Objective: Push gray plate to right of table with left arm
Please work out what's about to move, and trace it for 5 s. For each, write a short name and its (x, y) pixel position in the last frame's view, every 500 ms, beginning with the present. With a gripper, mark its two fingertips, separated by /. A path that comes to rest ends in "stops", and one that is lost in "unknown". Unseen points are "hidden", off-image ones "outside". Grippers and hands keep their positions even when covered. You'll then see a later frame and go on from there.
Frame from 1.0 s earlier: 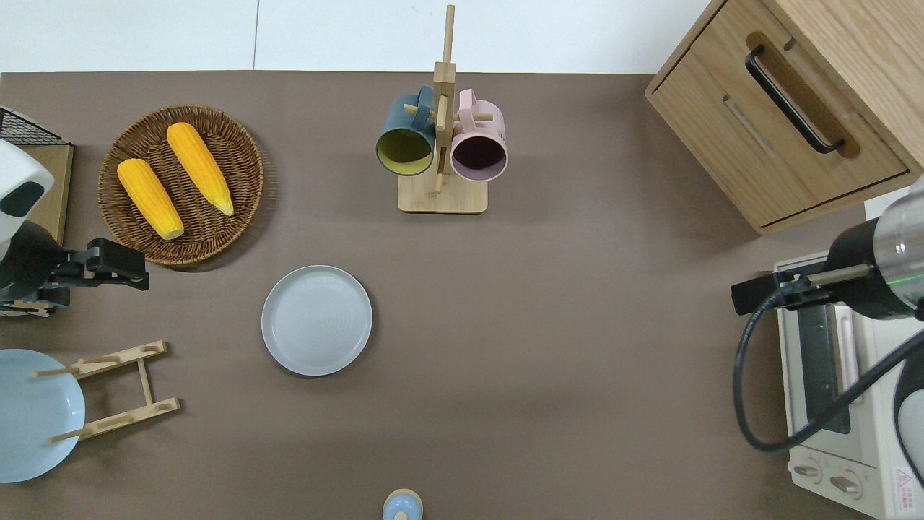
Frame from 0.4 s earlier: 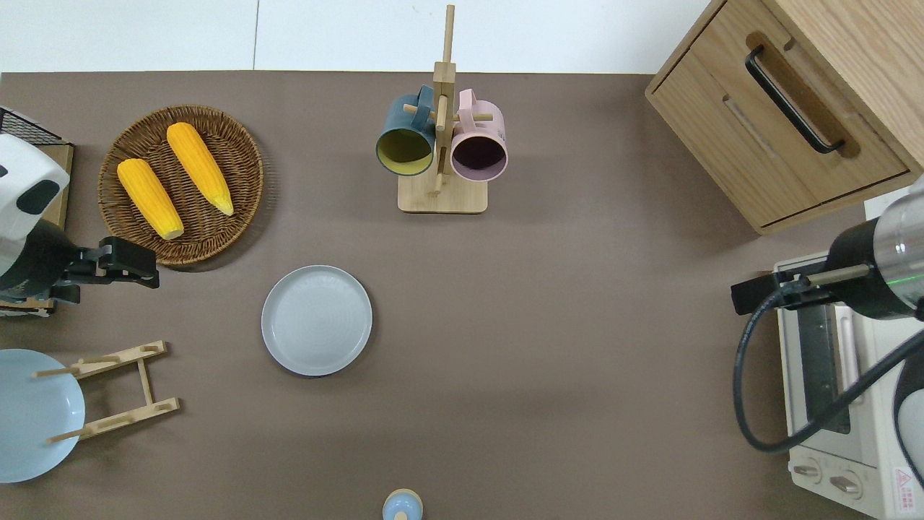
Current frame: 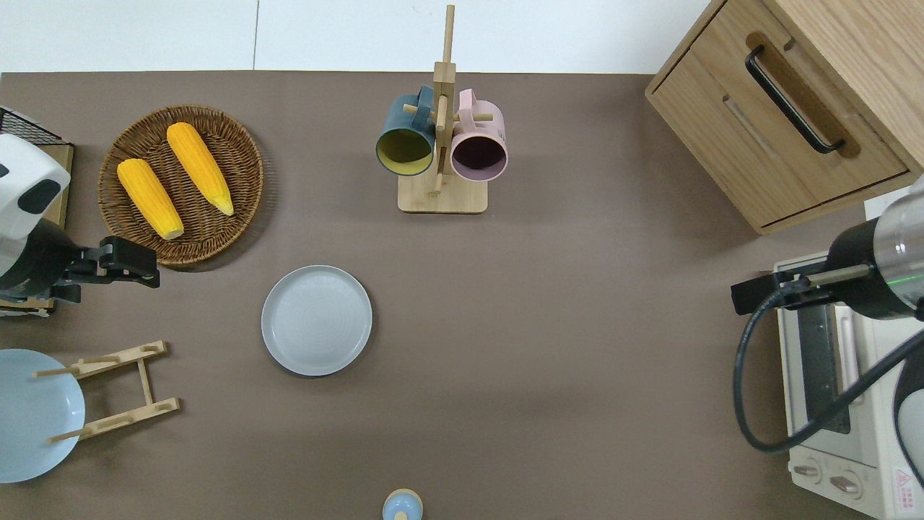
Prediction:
gray plate: (316, 319) (316, 319) (316, 319) (316, 319) (316, 319) (316, 319) (317, 319) (320, 319) (329, 315) (366, 306) (438, 301)
left gripper: (157, 282)/(154, 259) (185, 270)/(183, 249) (208, 274)/(206, 254) (262, 287)/(263, 270) (286, 304)/(289, 288) (294, 317)/(297, 302) (298, 321)/(301, 305) (291, 320)/(293, 304) (299, 314)/(300, 303) (342, 309)/(342, 298) (423, 308)/(422, 298)

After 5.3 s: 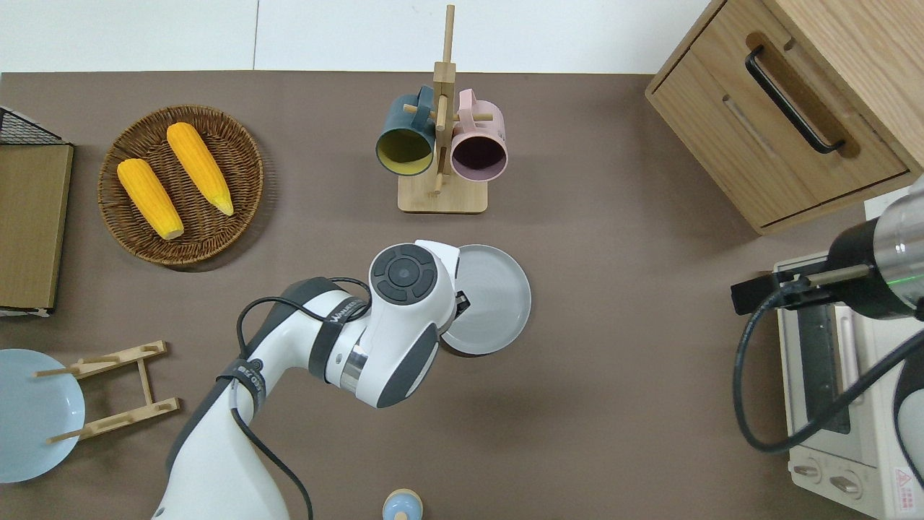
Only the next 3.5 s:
gray plate: (476, 299) (563, 328) (594, 338) stops
left gripper: (466, 308)/(465, 298) (553, 340)/(555, 330) (566, 343)/(569, 331) (543, 330)/(546, 315) (520, 318)/(523, 300) (357, 305)/(360, 283) (203, 300)/(205, 274) (162, 305)/(162, 279)

